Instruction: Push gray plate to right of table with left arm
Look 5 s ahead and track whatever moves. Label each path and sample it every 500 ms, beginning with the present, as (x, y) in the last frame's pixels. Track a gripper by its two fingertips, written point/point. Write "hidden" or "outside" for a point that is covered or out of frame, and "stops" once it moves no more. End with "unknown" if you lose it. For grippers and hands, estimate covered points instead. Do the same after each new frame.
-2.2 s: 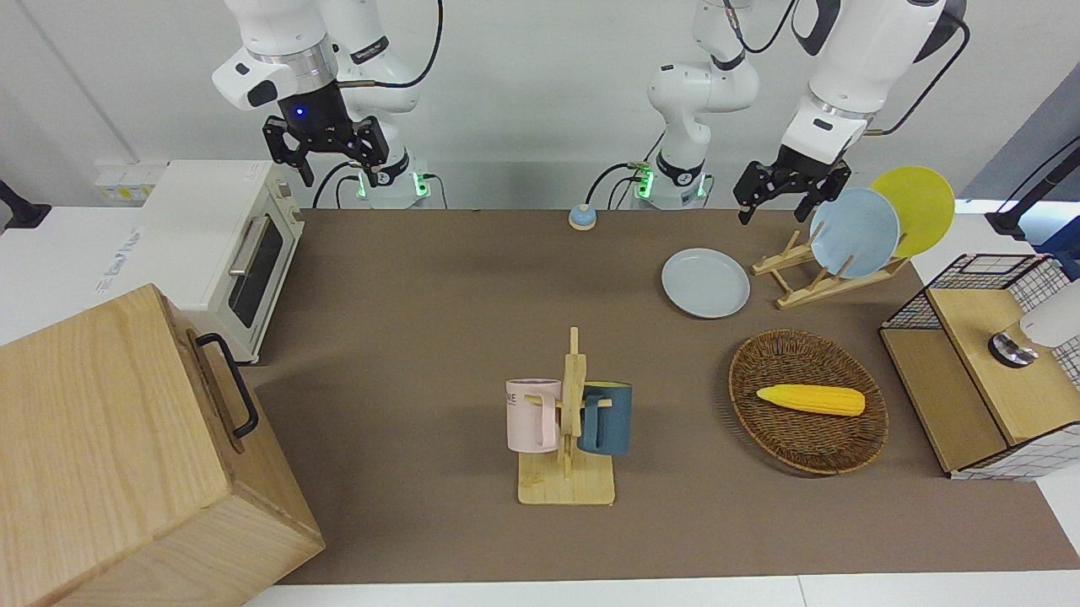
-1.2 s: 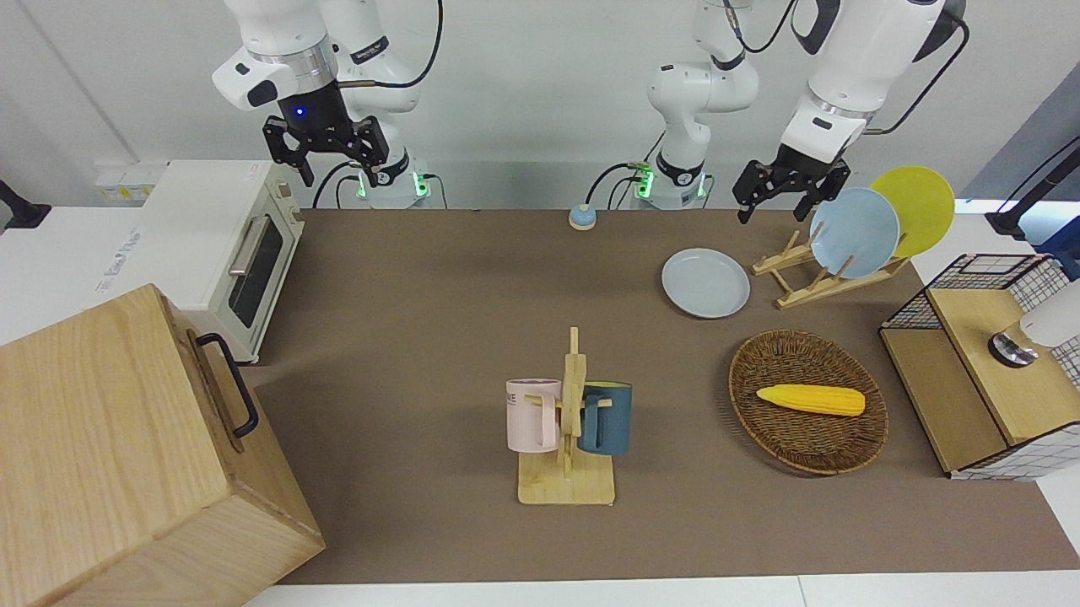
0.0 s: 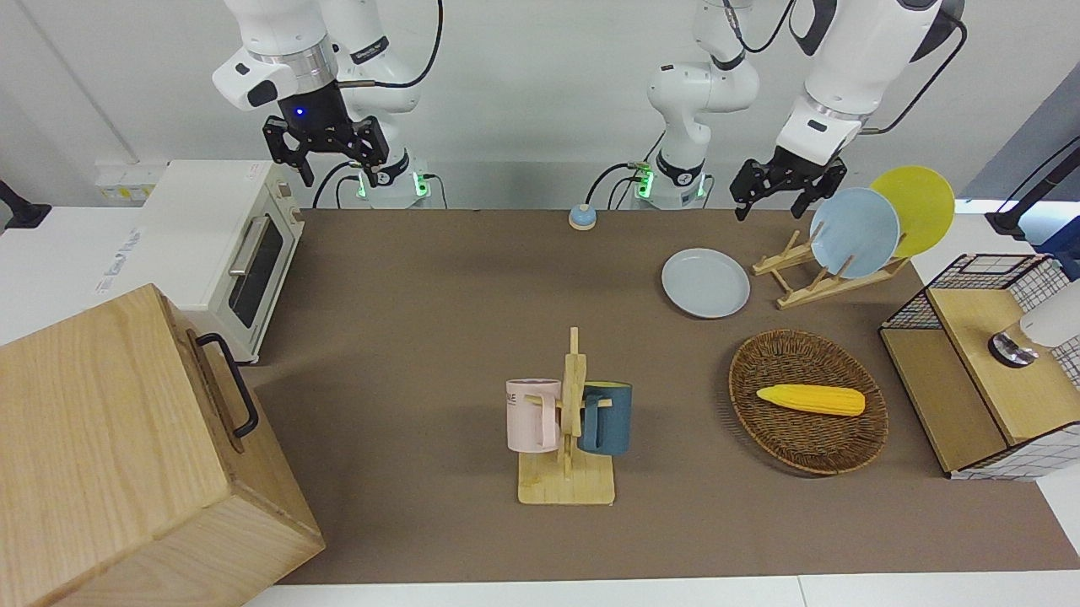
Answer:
robot's left gripper: (742, 217)/(793, 214) (740, 217)/(792, 214) (728, 228)/(776, 225) (714, 239)/(760, 236) (715, 245)/(759, 241) (734, 265)/(771, 262) (728, 274)/(761, 271) (727, 274)/(752, 271) (723, 272)/(747, 269) (723, 271)/(741, 269) (726, 271)/(737, 270)

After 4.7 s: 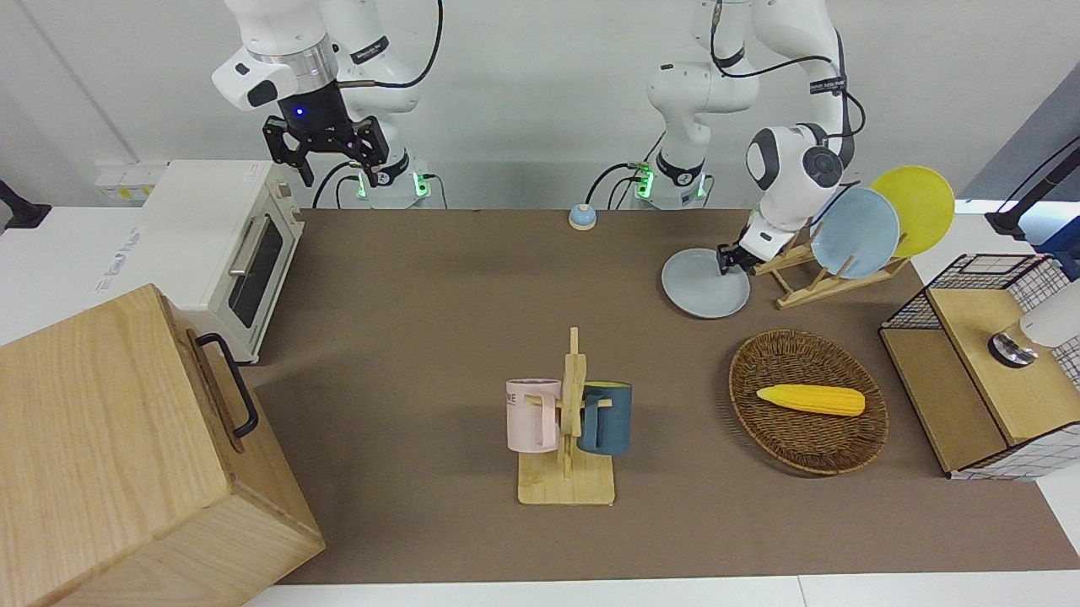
gray plate: (705, 283) (701, 282) (699, 280) (690, 280) (669, 280) (619, 280) (580, 279) (555, 278) (523, 280) (491, 284) (472, 288)
robot's left gripper: (725, 271)/(738, 270) (729, 271)/(735, 271) (731, 271)/(734, 271) (730, 272)/(732, 271) (699, 273)/(700, 272) (654, 271)/(655, 270) (612, 267)/(614, 267) (574, 267)/(576, 267) (549, 269)/(550, 268) (525, 272)/(526, 272) (505, 275)/(506, 275)

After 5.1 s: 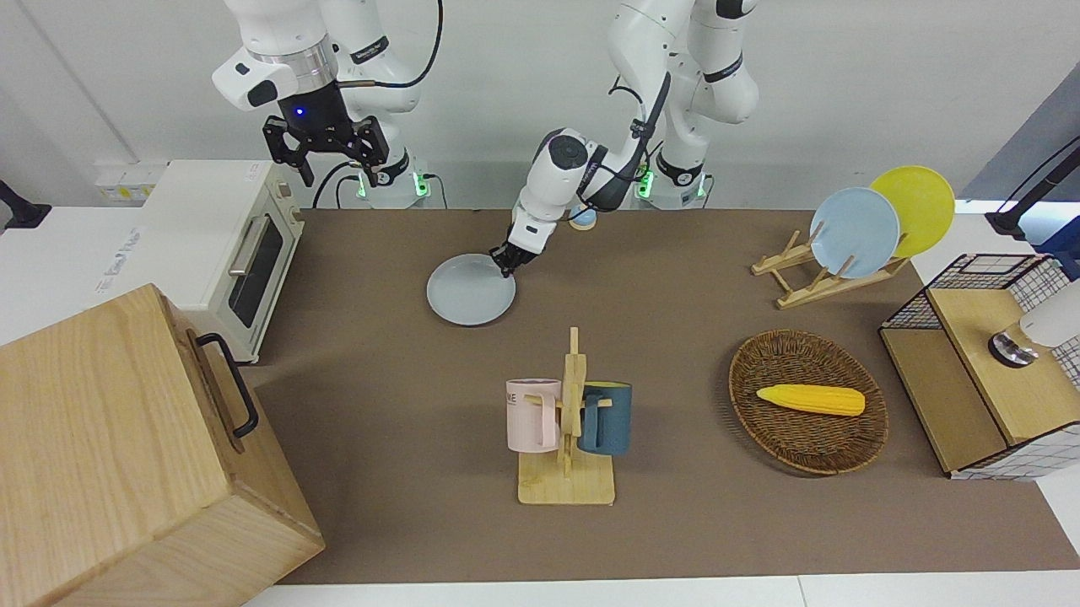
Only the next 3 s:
robot's left gripper: (505, 276)/(506, 275) (497, 279)/(515, 274) (493, 274)/(525, 263) (524, 265)/(556, 252) (607, 258)/(643, 246) (685, 249)/(728, 241) (739, 216)/(789, 210)

